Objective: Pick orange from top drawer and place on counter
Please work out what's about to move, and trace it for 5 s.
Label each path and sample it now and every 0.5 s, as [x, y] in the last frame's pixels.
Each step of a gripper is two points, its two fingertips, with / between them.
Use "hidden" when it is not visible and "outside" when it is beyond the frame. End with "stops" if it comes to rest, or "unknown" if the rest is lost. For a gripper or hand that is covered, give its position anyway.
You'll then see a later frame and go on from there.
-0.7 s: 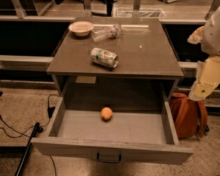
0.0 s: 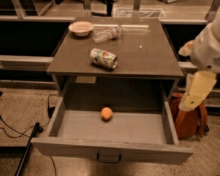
orange: [106, 113] [106, 113] [106, 113] [106, 113] [106, 113] [106, 113] [106, 113] [106, 114] [106, 116] [109, 112] [118, 102]
robot gripper: [182, 108]/[180, 53] [173, 109]/[168, 54] [163, 109]/[157, 55] [129, 116]/[126, 70] [114, 122]/[114, 80] [109, 128]/[111, 89] [104, 133]/[108, 98] [101, 130]/[107, 102] [98, 120]/[101, 109] [101, 115]/[103, 105] [108, 105]/[111, 95]

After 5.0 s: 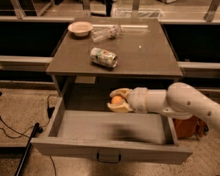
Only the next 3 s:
orange: [118, 102] [134, 82] [141, 68] [144, 60] [144, 61] hidden hidden
robot gripper: [108, 105]/[111, 95] [124, 85]/[126, 76] [132, 69]/[135, 62] [134, 60]/[138, 54] [135, 58]/[140, 53] [133, 61]/[146, 50] [131, 65]/[153, 47]

